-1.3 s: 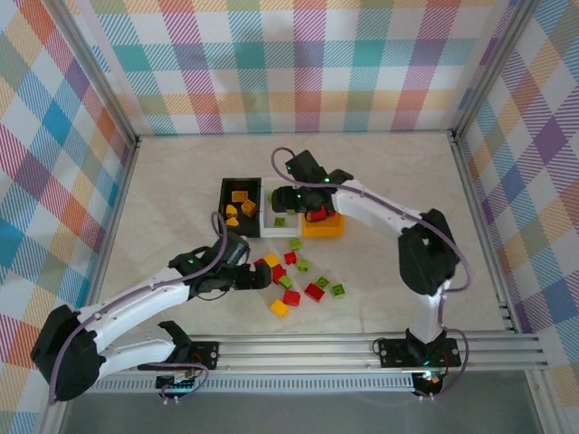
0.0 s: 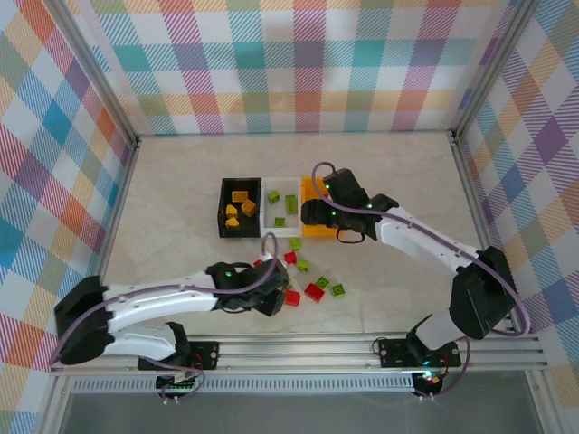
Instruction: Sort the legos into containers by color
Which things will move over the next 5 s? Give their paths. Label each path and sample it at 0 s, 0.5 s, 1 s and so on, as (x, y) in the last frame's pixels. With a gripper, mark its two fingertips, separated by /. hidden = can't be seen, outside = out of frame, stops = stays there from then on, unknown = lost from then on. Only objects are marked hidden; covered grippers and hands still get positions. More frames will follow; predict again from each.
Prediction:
green lego brick: (302, 265) (302, 265) (302, 265) (302, 265) (302, 265) hidden hidden (274, 210) (278, 208) stops
robot's left gripper: (265, 293)/(277, 299) (230, 216)/(243, 214) (234, 202)/(247, 199) (240, 193)/(271, 185) (218, 235)/(248, 226) (207, 250)/(238, 240) (212, 269)/(241, 258) (219, 272)/(247, 261) (238, 278)/(261, 275) (239, 268)/(259, 266) (227, 267)/(243, 264)
robot's right gripper: (307, 214)/(331, 215) (314, 224)/(337, 226) (319, 233)/(343, 236) (313, 249)/(335, 251) (290, 264)/(311, 262) (302, 261)/(311, 261) (297, 228)/(306, 227) (269, 201)/(287, 201) (295, 222)/(316, 221) (305, 229)/(327, 228) (308, 231)/(329, 231)

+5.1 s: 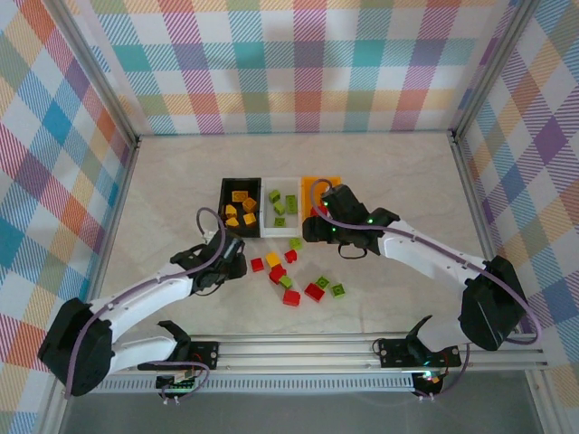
red lego brick: (257, 265) hidden hidden hidden hidden hidden (329, 218) stops
robot's left gripper: (222, 266)/(239, 263) (239, 262)/(261, 259) (246, 263)/(262, 262) (240, 263)/(256, 263) (245, 254)/(255, 254) (312, 207)/(322, 208) (313, 195)/(340, 198) (237, 225)/(271, 223) (208, 256)/(241, 250) (206, 256)/(239, 251) (211, 257)/(244, 252)
robot's right gripper: (308, 230)/(329, 230) (311, 230)/(333, 230) (315, 232)/(337, 232) (316, 233)/(338, 233) (323, 233)/(345, 234) (340, 244)/(363, 247) (337, 252)/(359, 254) (293, 256)/(314, 252) (282, 250)/(301, 250) (290, 255)/(300, 256) (315, 226)/(325, 227)

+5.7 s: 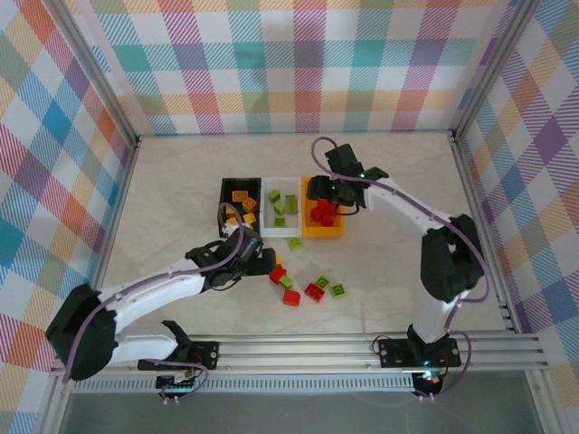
yellow lego brick: (273, 259) hidden hidden hidden hidden hidden hidden hidden (249, 199) stops
green lego brick: (295, 243) (295, 243) (295, 243) (295, 243) hidden hidden hidden hidden hidden (274, 211) (272, 215)
robot's left gripper: (236, 260)/(268, 257) (264, 254)/(285, 252) (266, 260)/(277, 260) (238, 213)/(248, 210) (238, 190)/(250, 186) (236, 187)/(267, 178) (207, 247)/(236, 236) (205, 252)/(233, 239) (211, 258)/(240, 246) (219, 266)/(246, 255) (247, 277)/(274, 278)
robot's right gripper: (313, 192)/(334, 195) (322, 204)/(344, 208) (324, 204)/(346, 208) (328, 210)/(350, 215) (332, 225)/(354, 230) (301, 252)/(323, 251) (285, 244)/(305, 241) (292, 246)/(301, 245) (290, 232)/(299, 230) (270, 196)/(287, 195) (287, 204)/(309, 203)

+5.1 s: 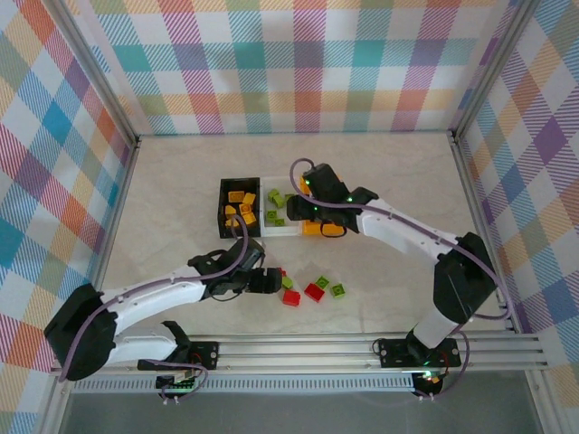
red lego brick: (277, 276) (278, 276) (279, 276) hidden hidden hidden hidden (312, 196) stops
robot's left gripper: (251, 278)/(277, 280) (242, 278)/(264, 278) (261, 260)/(290, 264) (248, 271)/(272, 276) (253, 277)/(267, 280) (289, 221)/(302, 222) (309, 182)/(325, 183) (296, 184)/(327, 184) (228, 246)/(260, 244) (192, 258)/(225, 251) (192, 260)/(225, 253)
robot's right gripper: (292, 209)/(314, 208) (304, 216)/(327, 215) (309, 219)/(331, 219) (315, 218)/(337, 218) (318, 219)/(341, 220) (334, 233)/(357, 235) (338, 239)/(361, 242) (330, 248)/(353, 249) (300, 287)/(322, 279) (273, 288)/(293, 280) (279, 286)/(289, 282)

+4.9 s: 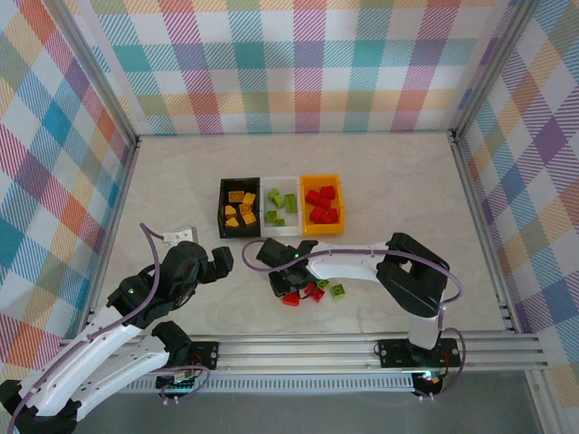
red lego brick: (291, 297) (291, 297) (291, 297) (291, 297) hidden hidden hidden (323, 203) stops
robot's left gripper: (191, 260)/(225, 252) (202, 261)/(235, 254) (220, 266)/(252, 262) (263, 280)/(293, 290) (278, 292)/(299, 303) (284, 294)/(296, 300) (301, 202)/(314, 204) (320, 187)/(341, 190) (310, 187)/(343, 193) (256, 241)/(289, 244) (223, 255)/(256, 254)
robot's right gripper: (279, 288)/(290, 284) (281, 234)/(291, 232) (266, 193)/(283, 192) (291, 197)/(315, 197) (320, 207)/(346, 209) (328, 208)/(355, 213) (341, 233)/(367, 238) (342, 250)/(367, 255) (332, 289)/(355, 289) (333, 293)/(351, 291) (325, 272)/(335, 270)

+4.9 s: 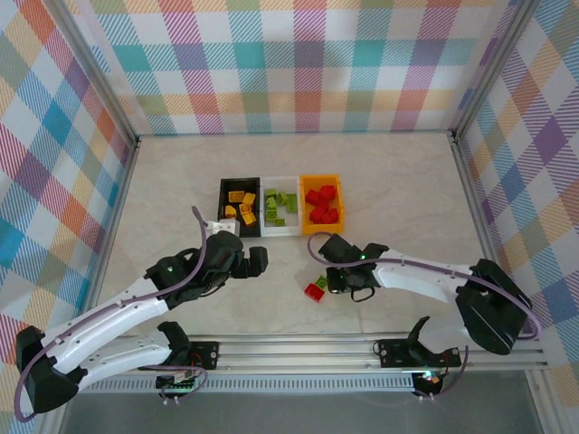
red lego brick: (314, 292) (314, 292) (314, 292) hidden hidden hidden hidden (327, 210) stops
robot's left gripper: (227, 253)/(261, 253) (213, 265)/(246, 263) (226, 271)/(259, 272) (293, 282)/(319, 302) (302, 287)/(322, 306) (300, 291)/(311, 301) (289, 228)/(304, 233) (315, 198)/(338, 205) (289, 188)/(322, 194) (224, 241)/(258, 243) (212, 243)/(247, 242)
robot's right gripper: (334, 284)/(344, 283) (273, 212)/(283, 211) (270, 200)/(293, 198) (315, 210)/(342, 212) (333, 215)/(361, 219) (338, 215)/(366, 219) (341, 230)/(369, 235) (346, 240)/(373, 245) (317, 272)/(342, 269) (310, 284)/(328, 278) (301, 270)/(312, 267)

